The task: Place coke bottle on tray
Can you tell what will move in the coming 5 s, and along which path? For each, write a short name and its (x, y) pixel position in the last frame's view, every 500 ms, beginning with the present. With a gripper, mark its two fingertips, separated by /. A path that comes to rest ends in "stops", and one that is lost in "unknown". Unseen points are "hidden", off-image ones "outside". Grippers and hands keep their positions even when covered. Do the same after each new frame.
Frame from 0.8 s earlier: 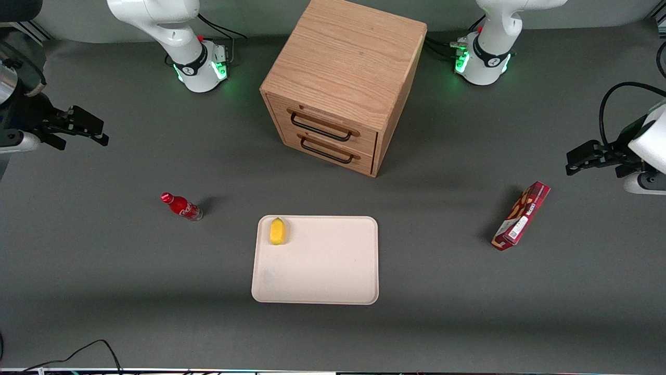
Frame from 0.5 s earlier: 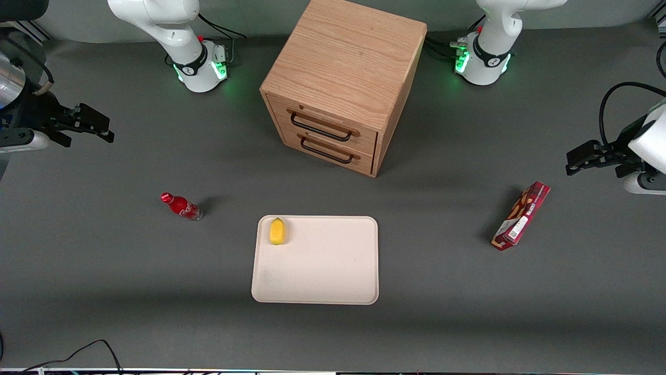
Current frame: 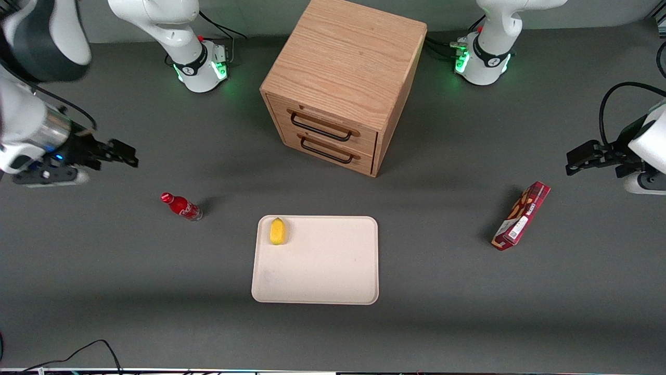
red coke bottle: (182, 207) (182, 207) (182, 207) (182, 207) (155, 188) (125, 170) (159, 193) (255, 247) (263, 264) (263, 272) (263, 273)
gripper: (101, 166)/(136, 163) (144, 190)/(174, 187) (151, 198)/(177, 195) (164, 200)/(174, 198) (147, 188)/(158, 187) (79, 143)/(94, 142) (136, 190)/(149, 190) (239, 241)/(250, 242) (248, 259)/(259, 260) (248, 266)/(259, 268) (215, 244)/(248, 249)

